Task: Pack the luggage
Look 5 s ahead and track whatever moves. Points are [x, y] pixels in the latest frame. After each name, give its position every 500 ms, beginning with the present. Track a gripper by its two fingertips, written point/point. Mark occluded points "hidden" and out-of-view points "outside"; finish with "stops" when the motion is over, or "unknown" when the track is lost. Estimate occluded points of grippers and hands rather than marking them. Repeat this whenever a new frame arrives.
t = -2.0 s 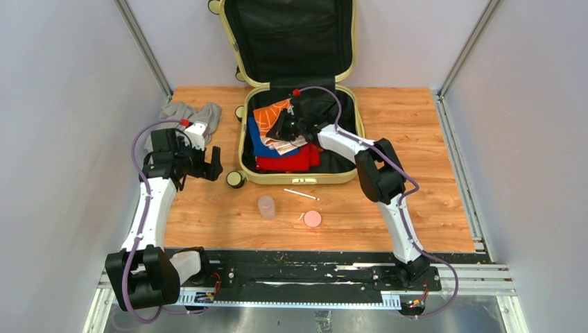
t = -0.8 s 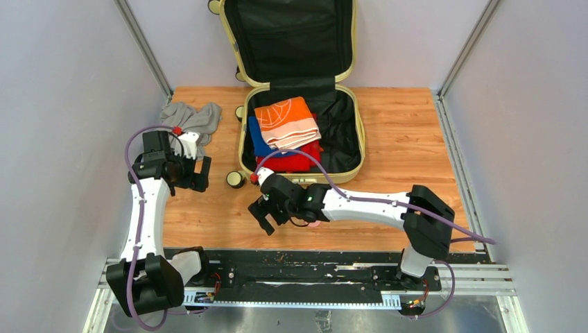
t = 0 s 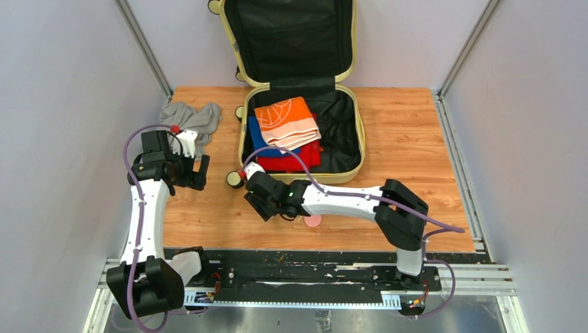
robot's right gripper: [262, 209]/[273, 199] [316, 123]/[331, 121] [332, 121]/[345, 120] [325, 119]/[344, 120] [322, 115]/[344, 115] [323, 120]/[346, 120] [319, 124]/[341, 121] [318, 133]/[337, 129] [323, 121]/[340, 119] [320, 127]/[335, 125] [324, 127]/[334, 127]

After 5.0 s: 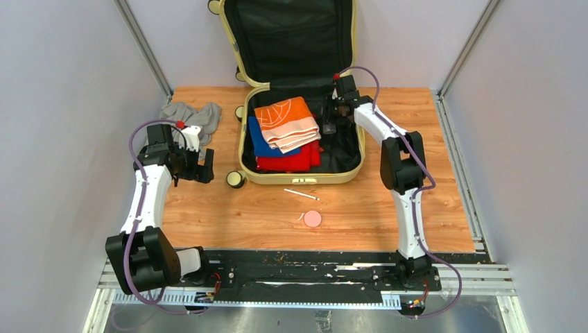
thin white pen-like stick: [301, 194] [301, 194] [301, 194] hidden [301, 194] [299, 197] [298, 198] [289, 206] [282, 203] [319, 132] [327, 121]
robot's right gripper: [323, 123]/[334, 123] [318, 120]/[338, 124] [310, 147]/[331, 142] [292, 202]/[305, 190] [305, 208]/[320, 198] [305, 210]/[318, 203] [299, 208]/[312, 199] [291, 210]/[292, 209] [288, 207]/[288, 207] [322, 131]/[322, 131] [328, 121]/[332, 121]

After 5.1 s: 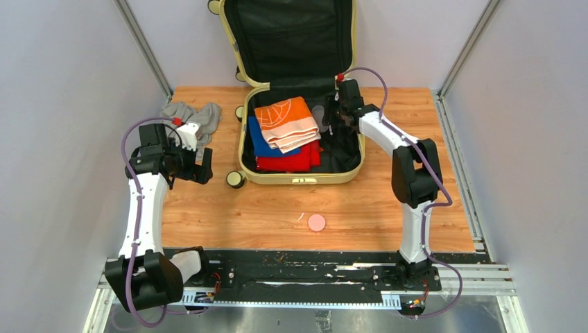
round pink compact: [316, 223] [316, 223] [316, 223] hidden hidden hidden hidden [336, 127] stops
robot's left gripper: [187, 167]/[212, 174] [187, 168]/[212, 175] [187, 168]/[212, 175] [187, 167]/[212, 175] [187, 168]/[213, 175] [189, 169]/[214, 175] [194, 172]/[217, 178] [196, 170]/[218, 175] [202, 168]/[224, 173] [213, 169]/[235, 172] [216, 162]/[238, 164]
robot's right gripper: [324, 121]/[337, 122] [318, 148]/[343, 145] [308, 232]/[330, 218] [305, 233]/[323, 220] [309, 211]/[322, 204] [331, 116]/[346, 115] [333, 121]/[352, 121] [347, 63]/[371, 66] [347, 32]/[367, 31] [346, 26]/[351, 25] [356, 50]/[356, 50]

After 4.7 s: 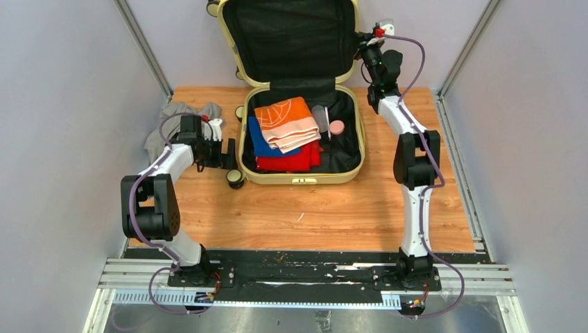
pale yellow hard-shell suitcase: [294, 92] [295, 113] [293, 127] [293, 127] [295, 127] [304, 130] [310, 134] [305, 139] [306, 142] [305, 140] [301, 137]
robot's left gripper: [215, 164]/[237, 166] [214, 162]/[236, 164] [185, 171]/[211, 177] [180, 169]/[208, 178] [197, 166]/[222, 176] [208, 163]/[232, 175] [216, 154]/[240, 165] [203, 145]/[229, 153] [208, 164]/[233, 170] [220, 152]/[243, 154] [226, 112]/[249, 114]
robot's right gripper: [351, 32]/[351, 32] [360, 77]/[360, 77] [374, 112]/[385, 114] [367, 104]/[376, 108] [353, 118]/[360, 121] [366, 125]/[366, 125] [368, 160]/[368, 161] [369, 178]/[375, 183] [398, 146]/[401, 150] [368, 131]/[369, 133] [348, 172]/[349, 173]

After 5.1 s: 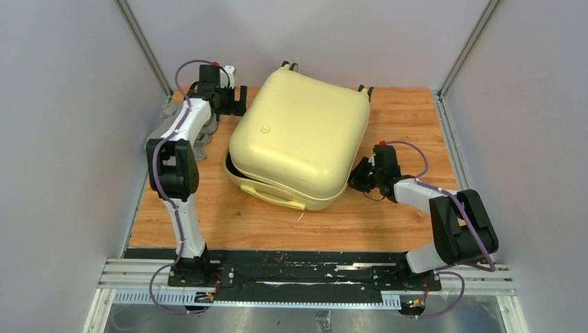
robot's left gripper: [224, 110]/[246, 112] [186, 134]/[212, 140] [197, 166]/[221, 174] [199, 166]/[222, 176] [204, 172]/[226, 181] [205, 178]/[226, 188] [209, 178]/[228, 188] [217, 175]/[232, 184] [225, 177]/[234, 184] [225, 178]/[232, 183] [234, 189]/[239, 193]
robot's right gripper: [343, 180]/[343, 181] [355, 177]/[360, 180] [336, 176]/[342, 178] [340, 185]/[348, 186] [325, 192]/[334, 187] [319, 189]/[323, 186] [318, 189]/[319, 188] [320, 189]/[320, 189] [319, 192]/[319, 192] [309, 201]/[309, 201] [294, 210]/[295, 209]

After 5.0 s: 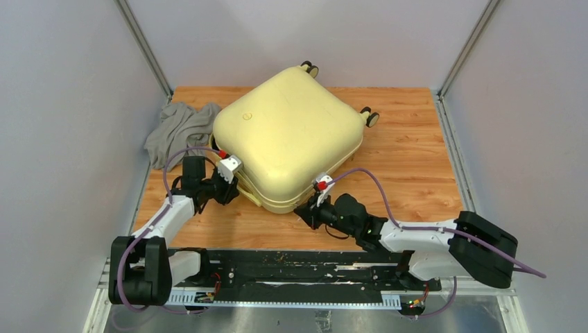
robot's left gripper: [234, 189]/[239, 193] [218, 161]/[234, 176] [188, 132]/[209, 136] [194, 133]/[211, 133] [195, 142]/[213, 144] [199, 145]/[216, 147] [205, 149]/[217, 149] [215, 146]/[217, 146] stops
robot's right gripper: [294, 209]/[295, 209] [336, 185]/[346, 186] [351, 164]/[356, 167] [347, 142]/[350, 144] [345, 137]/[357, 143] [344, 172]/[358, 175] [329, 179]/[340, 174] [323, 182]/[332, 174] [335, 180]/[347, 175] [324, 185]/[333, 178] [322, 182]/[323, 180]

